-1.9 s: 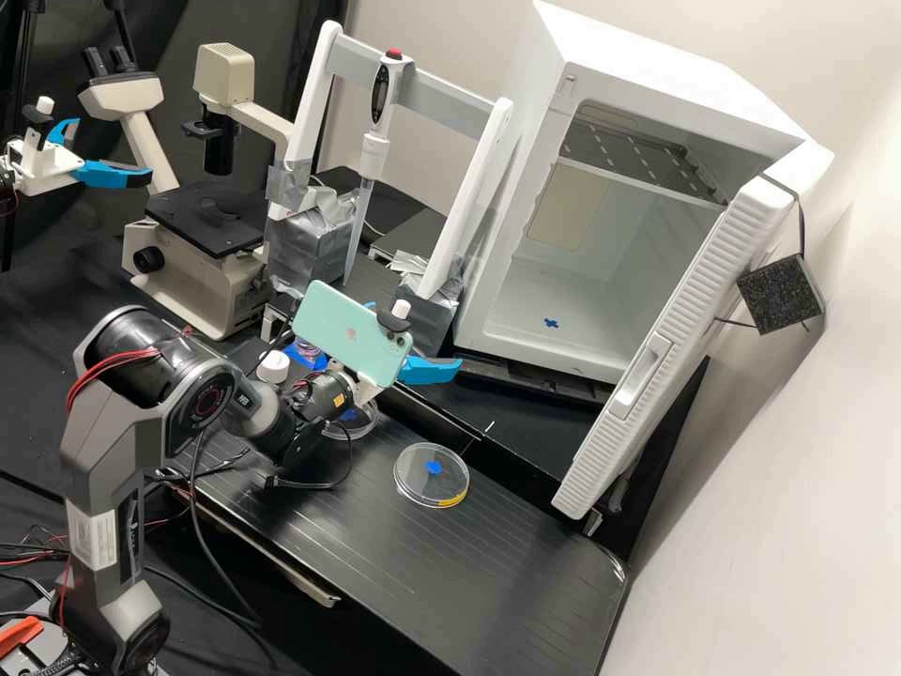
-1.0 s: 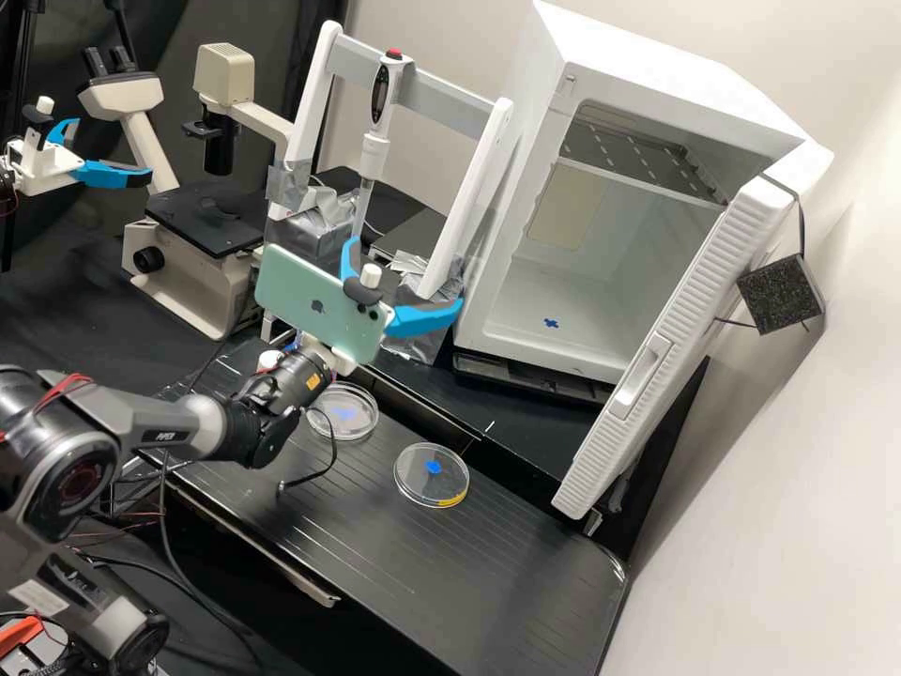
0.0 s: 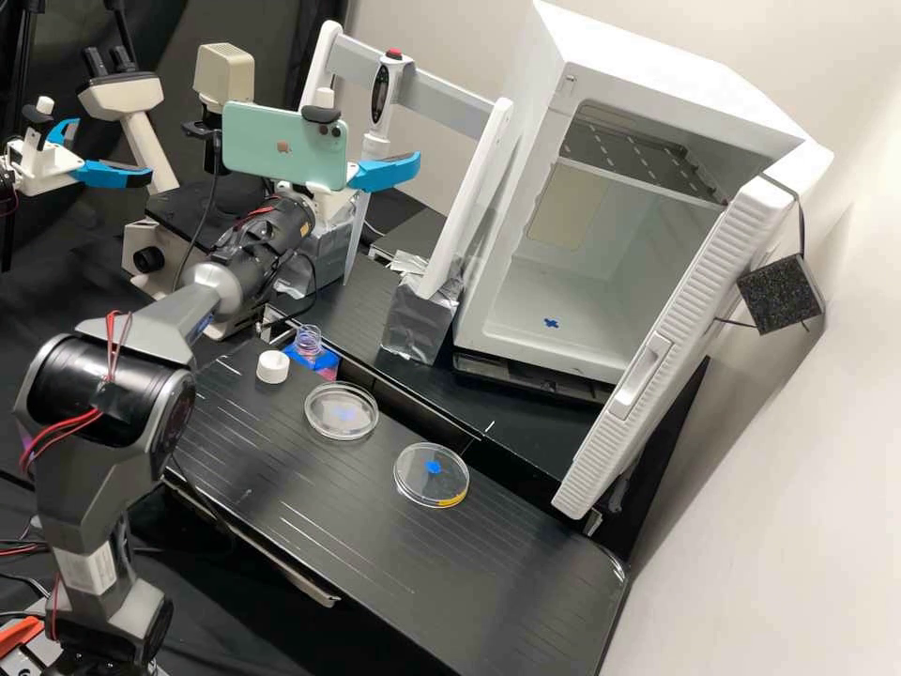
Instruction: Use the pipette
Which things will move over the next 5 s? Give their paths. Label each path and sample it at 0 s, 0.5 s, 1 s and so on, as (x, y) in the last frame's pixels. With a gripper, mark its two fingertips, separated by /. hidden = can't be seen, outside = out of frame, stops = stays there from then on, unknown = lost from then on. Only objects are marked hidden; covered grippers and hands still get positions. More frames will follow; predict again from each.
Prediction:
white pipette with red button: (373, 158) (373, 158) (373, 158) (373, 158) (373, 158) (370, 158) (370, 158) (378, 156) (385, 155) (397, 147) (398, 154)
robot's right gripper: (415, 161)/(313, 135) (407, 146)/(381, 139) (407, 145)/(381, 138) (404, 144)/(378, 138) (397, 137)/(371, 131) (390, 139)/(364, 133) (390, 140)/(364, 134) (396, 142)/(370, 135) (403, 141)/(377, 132) (419, 135)/(393, 124) (424, 131)/(397, 118)

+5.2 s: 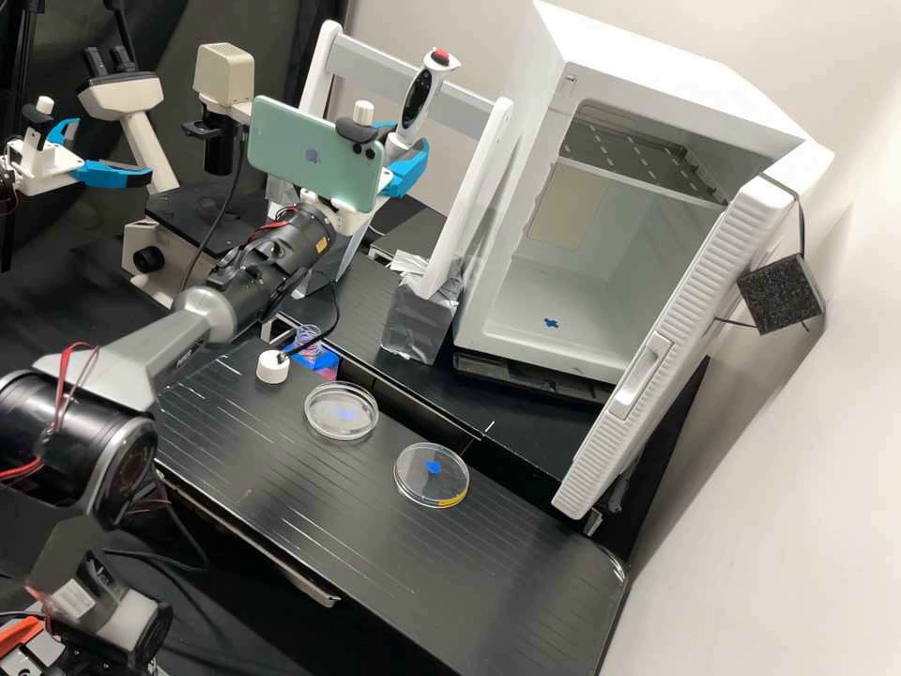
white pipette with red button: (396, 159) (377, 188) (354, 197) (350, 218) (334, 231) (316, 250) (317, 256) (324, 244) (331, 219) (329, 222) (338, 246)
robot's right gripper: (420, 147)/(393, 134) (396, 186)/(368, 172) (377, 187)/(350, 175) (373, 209)/(347, 197) (354, 221)/(328, 211) (330, 242)/(304, 235) (333, 253)/(308, 246) (341, 241)/(315, 232) (352, 209)/(325, 199) (333, 179)/(301, 170) (377, 246)/(344, 231)

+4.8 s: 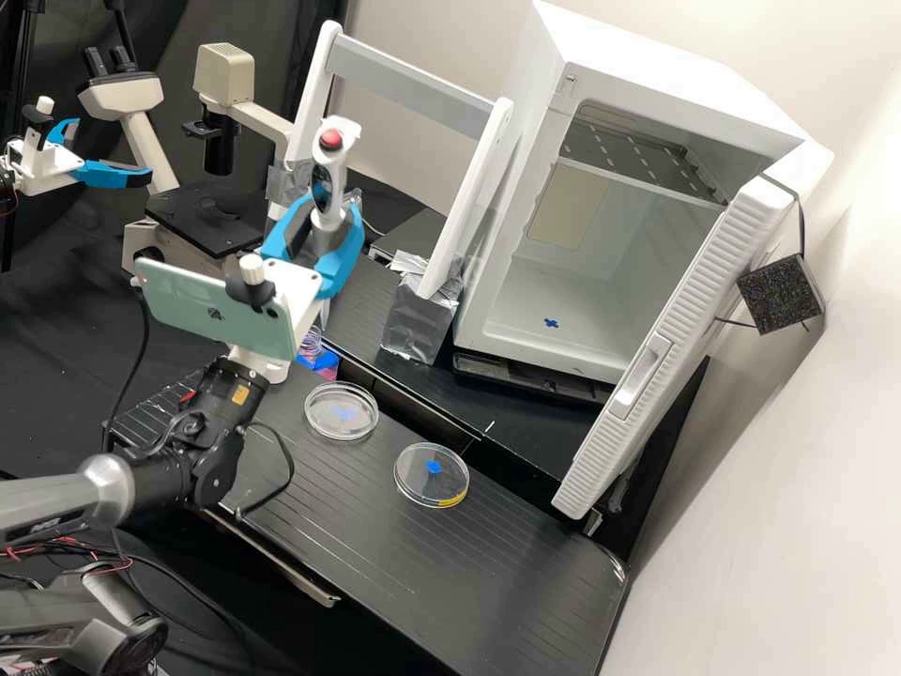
white pipette with red button: (327, 230) (354, 271) (369, 298) (364, 293) (341, 256) (353, 189) (365, 122) (386, 110) (384, 141) (372, 155) (373, 157)
robot's right gripper: (354, 219)/(321, 208) (396, 281)/(365, 262) (395, 302)/(365, 284) (396, 304)/(367, 285) (364, 251)/(332, 237) (339, 135)/(305, 133) (390, 109)/(359, 105) (413, 100)/(384, 95) (408, 125)/(380, 119) (390, 136)/(363, 130) (430, 150)/(326, 125)

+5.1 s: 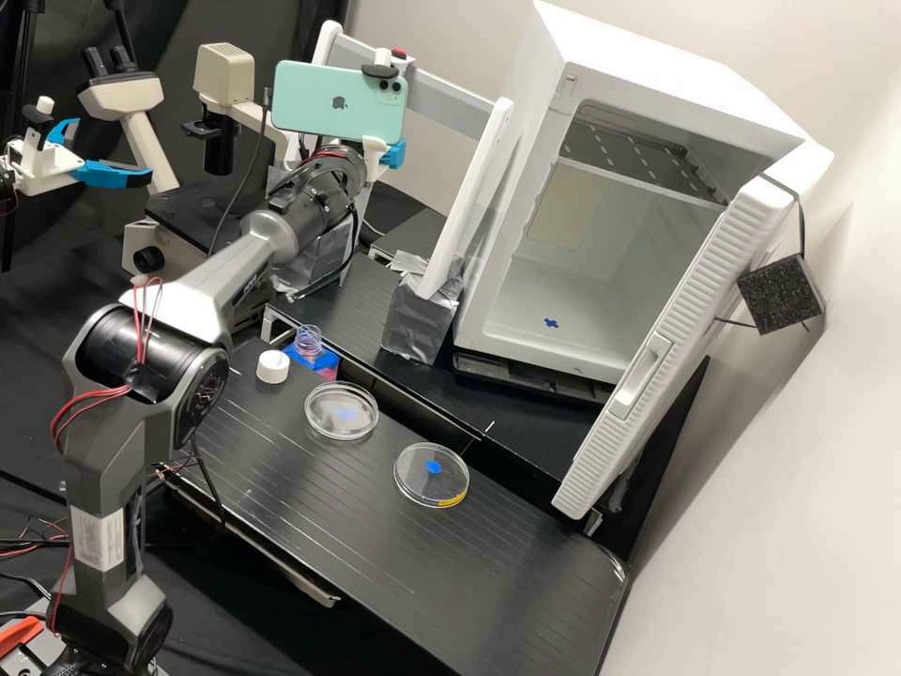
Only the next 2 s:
robot's right gripper: (433, 150)/(329, 127) (438, 159)/(336, 134) (421, 158)/(313, 130) (416, 230)/(304, 191) (415, 349)/(316, 287)

